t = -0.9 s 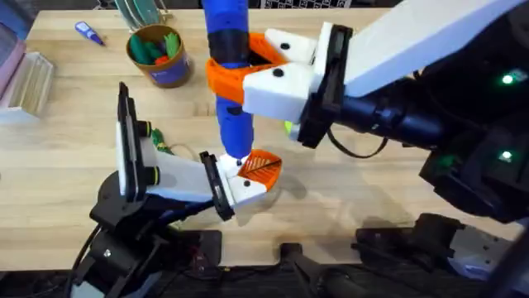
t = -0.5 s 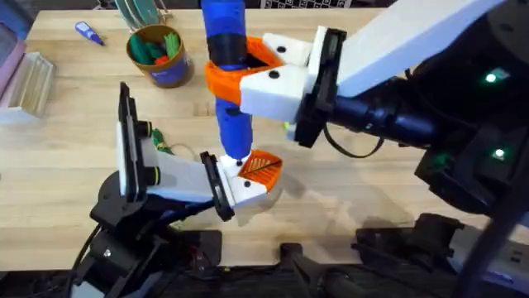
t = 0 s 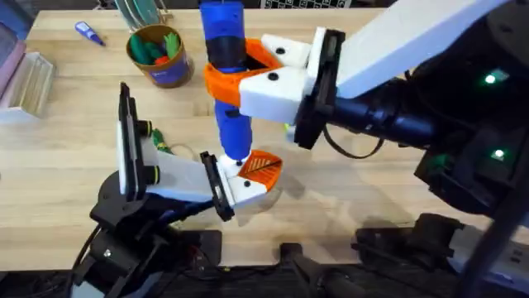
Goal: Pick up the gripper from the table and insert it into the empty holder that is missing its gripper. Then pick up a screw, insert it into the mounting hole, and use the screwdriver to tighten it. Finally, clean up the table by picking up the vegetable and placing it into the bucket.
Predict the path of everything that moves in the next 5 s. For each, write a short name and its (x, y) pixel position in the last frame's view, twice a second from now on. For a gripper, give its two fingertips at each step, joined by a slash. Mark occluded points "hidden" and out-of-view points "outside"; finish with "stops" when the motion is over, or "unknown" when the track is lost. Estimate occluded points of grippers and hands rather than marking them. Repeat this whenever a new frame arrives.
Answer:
blue electric screwdriver: (228, 79) (280, 26) (301, 41) (323, 56) (344, 70) hidden (343, 69) stops
left gripper: (281, 160)/(282, 162) (281, 160)/(282, 162) (281, 159)/(282, 162) (281, 159)/(282, 162) (281, 159)/(282, 161) (281, 159)/(282, 161) (275, 147)/(289, 176) (263, 130)/(289, 171) (205, 110)/(250, 126) (195, 73)/(231, 89) (182, 101)/(211, 109)
right gripper: (205, 70)/(215, 53) (269, 0)/(283, 0) (289, 26)/(298, 20) (308, 53)/(313, 39) (327, 79)/(328, 59) (324, 92)/(338, 48) (330, 94)/(354, 48) (331, 106)/(358, 58) stops

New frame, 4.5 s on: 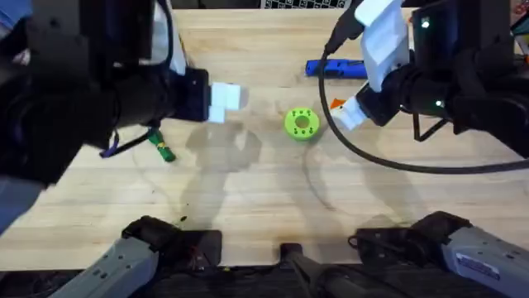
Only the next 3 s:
green toy vegetable: (162, 145) (164, 144) (166, 144) (163, 116) (153, 47) (154, 42) (157, 47)
left gripper: (195, 73)/(231, 89) (182, 101)/(211, 109) (169, 130)/(191, 128) (156, 118)/(174, 109) (142, 44)/(159, 35) (140, 40)/(162, 27) (132, 44)/(174, 17)

